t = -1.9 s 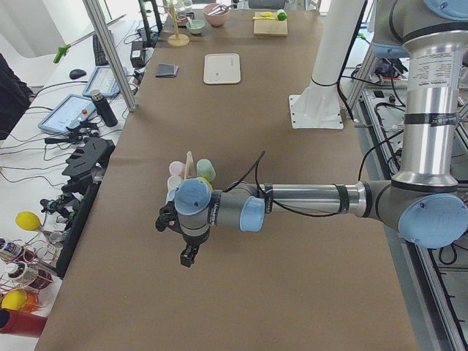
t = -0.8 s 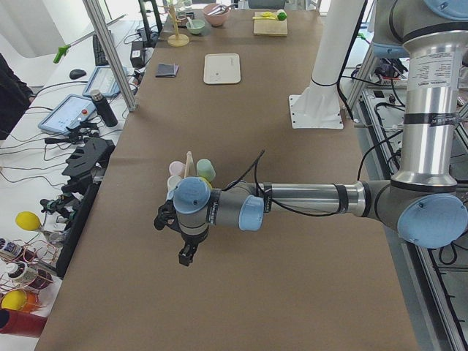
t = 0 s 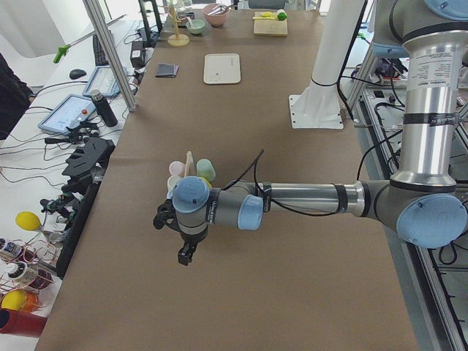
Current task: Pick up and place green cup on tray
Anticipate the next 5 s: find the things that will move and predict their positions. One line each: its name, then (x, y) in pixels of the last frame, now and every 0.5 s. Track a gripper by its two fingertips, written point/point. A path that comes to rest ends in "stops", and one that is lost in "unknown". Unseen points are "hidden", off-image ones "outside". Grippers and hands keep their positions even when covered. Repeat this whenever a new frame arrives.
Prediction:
robot's left gripper: (189, 259)/(202, 235) (188, 243)/(201, 220) (194, 207)/(208, 186) (201, 160)/(216, 145) (216, 139)/(232, 130) (232, 134)/(249, 133) (232, 132)/(249, 141) (232, 137)/(246, 152) (230, 145)/(240, 162) (226, 149)/(234, 166) (225, 154)/(232, 170)
robot's right gripper: (235, 11)/(237, 4) (234, 13)/(235, 6) (229, 24)/(230, 17) (224, 45)/(225, 39) (221, 53)/(221, 48) (222, 54)/(221, 49) (221, 51)/(221, 47) (219, 51)/(218, 47) (217, 53)/(216, 50) (219, 54)/(218, 52) (219, 55)/(218, 53)

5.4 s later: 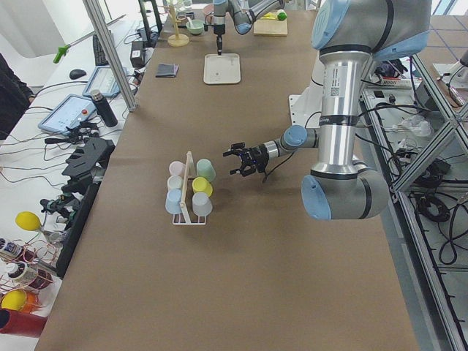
pale green cup: (205, 170) (205, 170) (205, 170) (205, 170) (205, 170) (205, 170) (205, 170) (205, 169) (205, 164) (204, 157) (205, 149)
cream rectangular tray: (222, 69) (222, 69) (223, 69) (224, 69) (224, 70) (219, 73) (222, 90) (224, 106) (227, 114) stops
robot's left gripper: (222, 156)/(228, 172) (214, 156)/(220, 173) (211, 157)/(217, 173) (205, 159)/(212, 175) (201, 161)/(208, 178) (199, 163)/(206, 179) (197, 164)/(204, 179) (196, 165)/(201, 177) (196, 161)/(201, 173) (196, 152)/(201, 164) (197, 148)/(202, 161)
robot's right gripper: (219, 56)/(219, 54) (219, 57)/(218, 55) (219, 57)/(219, 56) (219, 56)/(219, 56) (217, 57)/(217, 57) (214, 65)/(214, 65) (219, 87)/(219, 87) (223, 95)/(223, 94) (224, 95)/(224, 95) (224, 94)/(224, 93) (220, 88)/(221, 82)

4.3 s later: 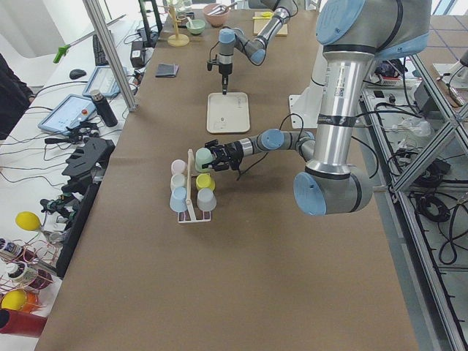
pale green cup: (204, 159) (205, 152) (206, 144) (205, 136) (194, 131) (190, 124) (193, 118) (196, 111) (200, 103) (204, 95) (208, 90)
robot's left gripper: (196, 155)/(201, 167) (196, 150)/(201, 162) (199, 143)/(204, 156) (196, 133)/(201, 147) (181, 122)/(187, 137) (184, 130)/(196, 141) (184, 123)/(197, 128) (187, 108)/(200, 109) (189, 101)/(201, 99) (200, 98)/(211, 93) (210, 95)/(220, 90)
robot's right gripper: (224, 95)/(224, 94) (222, 92)/(222, 88) (215, 76)/(217, 70) (218, 50)/(216, 43) (235, 26)/(232, 19) (244, 12)/(243, 6) (247, 6)/(246, 0) (242, 5)/outside stops

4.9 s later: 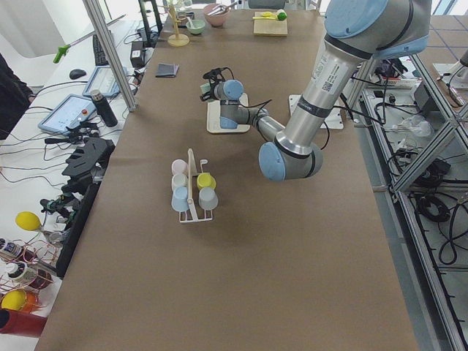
pale green cup: (207, 89) (212, 94) (217, 98) (221, 102) (223, 106) (224, 110) (225, 110) hidden hidden hidden hidden
robot's left gripper: (208, 96)/(219, 90) (212, 98)/(222, 93) (215, 102)/(225, 96) (216, 105)/(226, 99) (217, 106)/(226, 101) (217, 109)/(231, 101) (220, 103)/(234, 95) (216, 88)/(231, 80) (198, 87)/(213, 79) (193, 89)/(207, 78) (179, 123)/(189, 106)

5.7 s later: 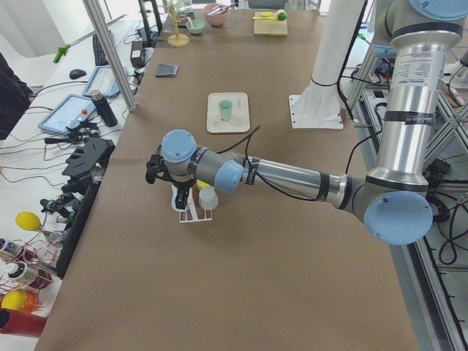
robot's left gripper: (184, 204)/(189, 181) (192, 254)/(200, 228) (202, 270)/(207, 242) (201, 268)/(206, 240) (193, 263)/(199, 236) (189, 265)/(196, 238) (188, 267)/(196, 240) (190, 269)/(197, 243) (189, 268)/(197, 241) (187, 264)/(195, 238) (185, 261)/(194, 235)

